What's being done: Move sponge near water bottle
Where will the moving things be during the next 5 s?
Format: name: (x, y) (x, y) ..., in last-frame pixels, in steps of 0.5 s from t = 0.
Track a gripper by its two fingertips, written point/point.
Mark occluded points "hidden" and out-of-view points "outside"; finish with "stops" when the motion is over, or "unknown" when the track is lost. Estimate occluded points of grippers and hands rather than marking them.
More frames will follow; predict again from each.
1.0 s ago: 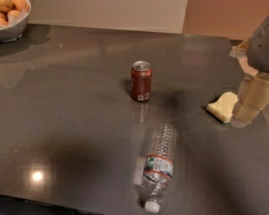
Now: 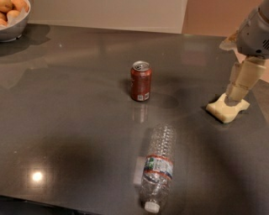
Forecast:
yellow sponge: (227, 107) (227, 107) (227, 107) (227, 107) (227, 107) (227, 107) (228, 110) (226, 107) (221, 102) (222, 114) (222, 126)
robot gripper: (220, 47)/(230, 104) (217, 51)/(229, 100) (216, 62)/(232, 108) (216, 73)/(235, 117) (216, 81)/(240, 126) (217, 90)/(239, 129) (219, 99)/(234, 126) (219, 97)/(232, 121) (215, 92)/(228, 115) (215, 104)/(229, 128) (214, 115)/(230, 142)

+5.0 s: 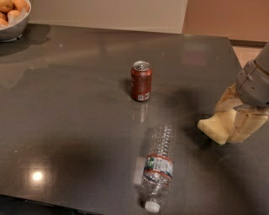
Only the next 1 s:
yellow sponge: (222, 126) (218, 137) (213, 144)
robot gripper: (214, 115)/(230, 142) (210, 125)/(225, 153) (204, 131)/(219, 160)

